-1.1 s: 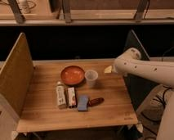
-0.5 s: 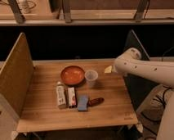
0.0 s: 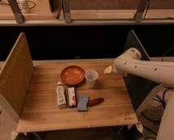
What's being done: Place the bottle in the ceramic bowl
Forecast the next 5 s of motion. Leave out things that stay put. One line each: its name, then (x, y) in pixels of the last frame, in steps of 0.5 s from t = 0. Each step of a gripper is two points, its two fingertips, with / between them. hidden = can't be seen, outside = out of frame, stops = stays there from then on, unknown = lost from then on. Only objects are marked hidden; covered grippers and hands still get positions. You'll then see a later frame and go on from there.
robot's right gripper: (105, 73)/(123, 74) (105, 73)/(123, 74) (104, 73)/(122, 73) (94, 68)/(113, 65) (80, 77)/(97, 72) (75, 80)/(92, 73) (71, 80)/(88, 73) (60, 86)/(76, 77) (54, 92)/(68, 82) (53, 94)/(68, 84) (48, 101)/(61, 90)

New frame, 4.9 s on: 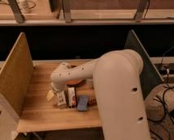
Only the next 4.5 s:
clear plastic bottle with white label: (61, 96) (51, 104) (51, 101) (55, 96) (59, 91) (64, 83) (66, 78) (68, 75) (73, 72) (76, 73)
robot's right gripper: (49, 100)/(62, 89) (46, 105)/(58, 93) (46, 105)/(57, 95) (50, 99)/(54, 96) (54, 92)/(55, 92) (62, 82)/(63, 81) (65, 77)/(66, 76) (64, 74)/(65, 73) (71, 71)/(72, 70) (74, 73)/(77, 71)

